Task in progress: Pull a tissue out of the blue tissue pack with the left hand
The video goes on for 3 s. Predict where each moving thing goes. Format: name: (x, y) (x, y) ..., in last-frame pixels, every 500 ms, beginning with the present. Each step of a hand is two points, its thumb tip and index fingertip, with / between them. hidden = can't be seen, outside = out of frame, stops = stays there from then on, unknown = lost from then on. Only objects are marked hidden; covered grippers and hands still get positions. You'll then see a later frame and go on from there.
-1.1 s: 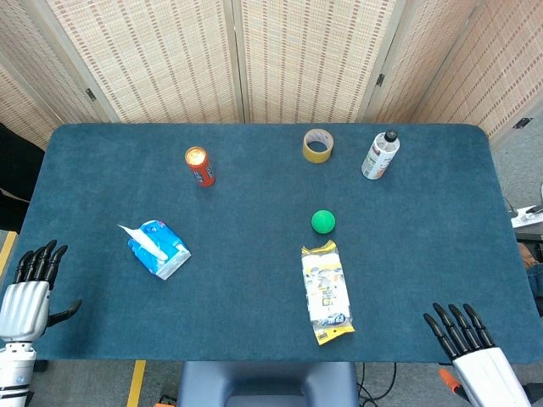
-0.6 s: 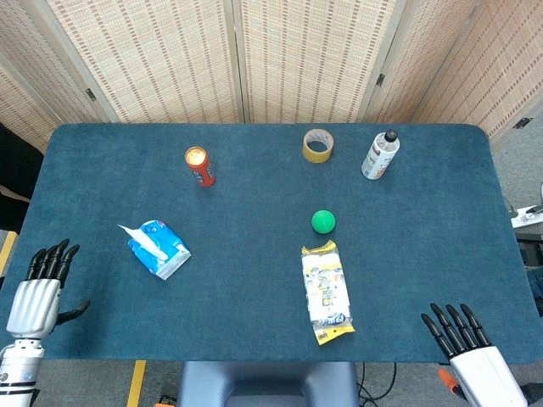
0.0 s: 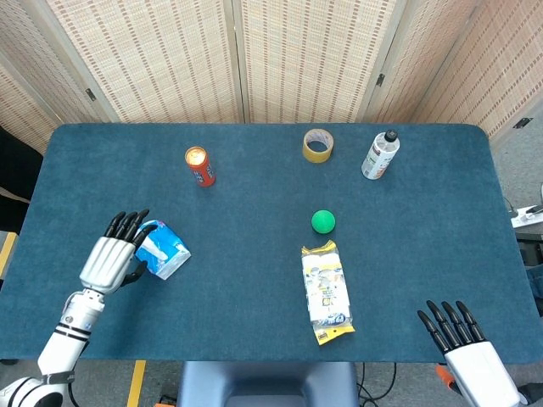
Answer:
white tissue: (145, 242) (149, 244) (147, 243) (143, 234) (126, 227) (82, 238) (102, 269)
left robot hand: (145, 263)/(156, 226) (151, 252)/(160, 228) (144, 241)/(149, 229) (127, 223)/(132, 212) (93, 209)/(98, 197) (47, 227)/(50, 216) (65, 275)/(58, 230)

